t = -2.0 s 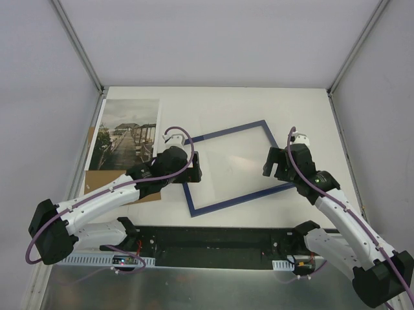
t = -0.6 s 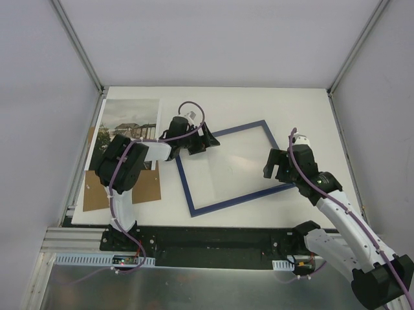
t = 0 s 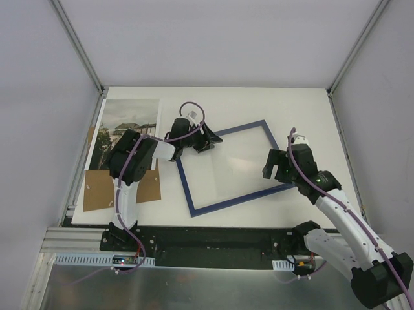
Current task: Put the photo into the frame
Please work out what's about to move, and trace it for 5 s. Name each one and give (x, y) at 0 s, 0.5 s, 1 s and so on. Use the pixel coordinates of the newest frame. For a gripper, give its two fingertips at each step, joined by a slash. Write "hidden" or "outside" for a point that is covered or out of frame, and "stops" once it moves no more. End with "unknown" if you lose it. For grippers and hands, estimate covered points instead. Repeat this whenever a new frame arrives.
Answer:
clear plastic sheet: (247, 151) (250, 150) (241, 145) (230, 141) (221, 139) (216, 135) (215, 134) (215, 133) (216, 133) (217, 132) (220, 135)
robot's left gripper: (215, 145)/(222, 140) (220, 145)/(220, 145) (213, 134)/(213, 134) (202, 127)/(202, 127) (199, 126)/(199, 126) (196, 121)/(196, 121) (195, 120)/(195, 120) (194, 118)/(194, 118) (194, 116)/(194, 116) (190, 113)/(190, 113) (185, 120)/(185, 120)
robot's right gripper: (264, 169)/(285, 173) (264, 168)/(285, 172) (271, 148)/(290, 155) (259, 139)/(275, 144) (253, 137)/(265, 141) (248, 135)/(258, 139) (247, 132)/(253, 136) (246, 129)/(249, 134) (244, 129)/(245, 135) (242, 135)/(242, 140) (248, 139)/(247, 139)

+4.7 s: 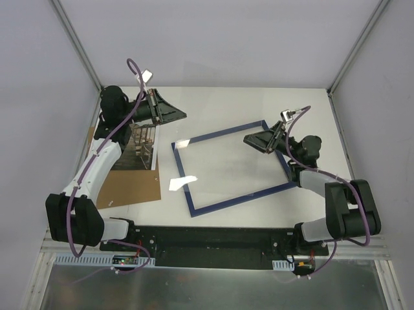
clear plastic sheet: (217, 132) (223, 137) (224, 138) (221, 137) (219, 135) (216, 133) (215, 133) (209, 133) (202, 132) (186, 127) (164, 119)
robot's left gripper: (186, 113)/(186, 113) (185, 122)/(185, 122) (184, 123)/(184, 123) (183, 129)/(183, 129) (183, 132)/(183, 131) (183, 132)/(183, 132) (183, 131)/(183, 131) (183, 131)/(183, 131) (179, 124)/(179, 124) (170, 112)/(170, 112) (151, 98)/(151, 98)
robot's right gripper: (245, 136)/(244, 139) (249, 144)/(250, 143) (249, 149)/(249, 149) (249, 140)/(249, 140) (247, 132)/(247, 132) (244, 129)/(244, 129) (243, 128)/(243, 128) (242, 128)/(244, 131) (257, 133)/(269, 139) (246, 164)/(265, 162) (222, 202)/(236, 185)

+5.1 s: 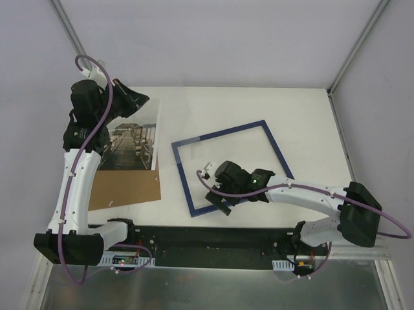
blue wooden picture frame: (232, 164) (233, 163) (235, 163) (244, 162) (242, 152) (239, 147) (238, 147) (223, 131) (212, 117) (212, 118) (213, 121)
clear plastic sheet: (158, 116) (145, 107) (132, 101) (124, 109) (122, 116) (122, 120) (123, 121) (123, 123) (123, 123) (132, 124) (148, 126)
robot's left gripper: (147, 96)/(147, 96) (135, 86)/(135, 86) (116, 82)/(116, 82) (105, 87)/(105, 87) (108, 104)/(108, 104) (108, 105)/(108, 105) (110, 106)/(110, 106) (110, 109)/(110, 109) (111, 109)/(111, 109) (121, 109)/(121, 109) (142, 110)/(142, 110)
robot's right gripper: (220, 208)/(232, 189) (215, 214)/(222, 196) (216, 207)/(218, 202) (209, 187)/(212, 184) (193, 144)/(197, 142) (203, 159)/(216, 153) (210, 176)/(216, 173) (197, 151)/(199, 150) (193, 114)/(196, 115) (201, 107)/(202, 109) (212, 103)/(212, 105)

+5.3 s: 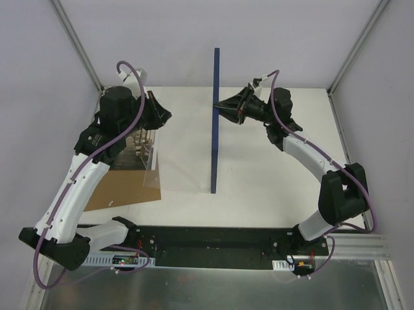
blue wooden picture frame: (215, 123) (222, 125) (227, 127) (224, 130) (221, 133) (213, 136) (205, 147) (204, 147) (205, 147) (211, 147) (216, 152)
clear plastic sheet: (167, 128) (180, 128) (192, 129) (193, 129) (194, 129) (194, 130) (191, 134) (189, 134) (188, 134) (186, 133) (181, 130)
robot's left gripper: (170, 112)/(170, 112) (191, 118)/(191, 118) (193, 119)/(193, 119) (194, 119)/(194, 119) (194, 119)/(194, 119) (194, 119)/(194, 119) (195, 123)/(195, 123) (193, 122)/(193, 122) (188, 118)/(188, 118) (185, 115)/(185, 115) (176, 106)/(176, 106)
robot's right gripper: (214, 105)/(214, 108) (223, 108)/(224, 115) (236, 112)/(242, 117) (243, 115)/(250, 119) (246, 121)/(253, 126) (244, 134)/(247, 137) (242, 145)/(242, 146) (242, 151)/(247, 153) (242, 154)/(249, 155) (249, 153)/(251, 153) (253, 158)/(255, 158)

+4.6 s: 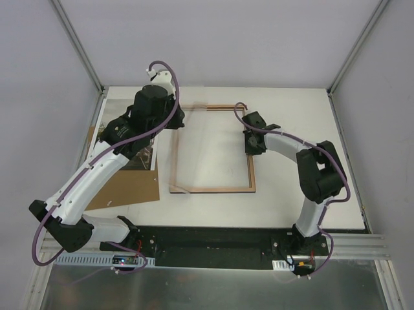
blue wooden picture frame: (212, 147) (217, 154) (215, 163) (215, 165) stops
clear plastic sheet: (185, 132) (180, 129) (184, 134) (189, 143) (199, 152) (204, 156) (208, 159) (211, 161) (213, 162) (214, 164) (216, 165)
robot's left gripper: (183, 113)/(183, 113) (173, 104)/(173, 104) (174, 111)/(174, 111) (176, 125)/(176, 125) (183, 134)/(183, 134) (187, 133)/(187, 133) (189, 139)/(189, 139) (191, 140)/(191, 140) (193, 143)/(193, 143) (195, 145)/(195, 145) (195, 147)/(195, 147)
robot's right gripper: (250, 154)/(252, 154) (255, 161)/(256, 161) (254, 170)/(255, 170) (256, 167)/(268, 169) (260, 154)/(270, 159) (258, 154)/(267, 159) (258, 153)/(268, 158) (259, 153)/(268, 158) (259, 153)/(268, 158) (257, 156)/(266, 161) (256, 158)/(265, 162)

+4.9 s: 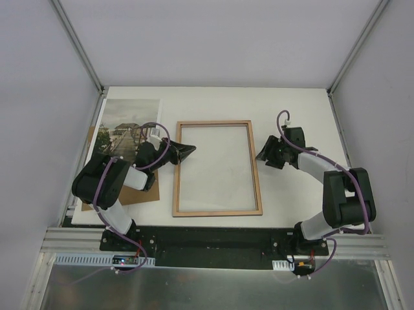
robot's left gripper: (195, 146)/(195, 146) (195, 148)/(195, 148) (196, 150)/(196, 150) (199, 149)/(199, 149) (200, 151)/(200, 151) (199, 152)/(199, 152) (199, 152)/(199, 152) (199, 156)/(200, 154) (198, 157)/(200, 154) (195, 158)/(200, 155) (192, 158)/(198, 154)

